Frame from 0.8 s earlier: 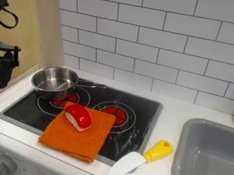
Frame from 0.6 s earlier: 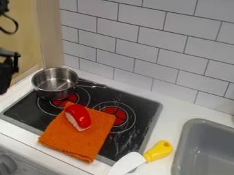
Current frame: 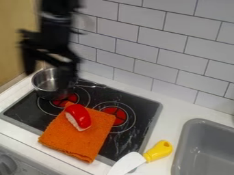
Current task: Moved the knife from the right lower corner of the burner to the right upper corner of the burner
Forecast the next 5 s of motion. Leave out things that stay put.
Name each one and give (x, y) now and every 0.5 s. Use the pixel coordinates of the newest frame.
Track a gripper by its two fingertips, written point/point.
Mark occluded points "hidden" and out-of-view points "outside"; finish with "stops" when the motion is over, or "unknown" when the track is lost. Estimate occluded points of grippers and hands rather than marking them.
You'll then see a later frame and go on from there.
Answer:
toy knife with yellow handle: (140, 159) (140, 159) (140, 159) (140, 159) (139, 158) (138, 148) (137, 132) (135, 116) (129, 101) (135, 103) (134, 103)
black robot gripper: (29, 74)/(64, 91) (103, 103)/(126, 123) (123, 119)/(142, 142) (143, 135)/(159, 161) (151, 142)/(162, 163) (154, 136)/(163, 152) (155, 121)/(164, 136) (155, 108)/(163, 122) (147, 103)/(151, 113) (152, 105)/(154, 116) (149, 103)/(150, 117)

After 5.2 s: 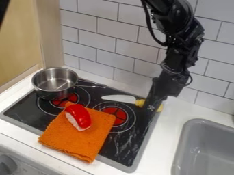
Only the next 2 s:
black robot gripper: (147, 102)/(147, 118) (141, 92)/(142, 101) (135, 76)/(138, 87) (86, 73)/(109, 87) (64, 79)/(97, 92)

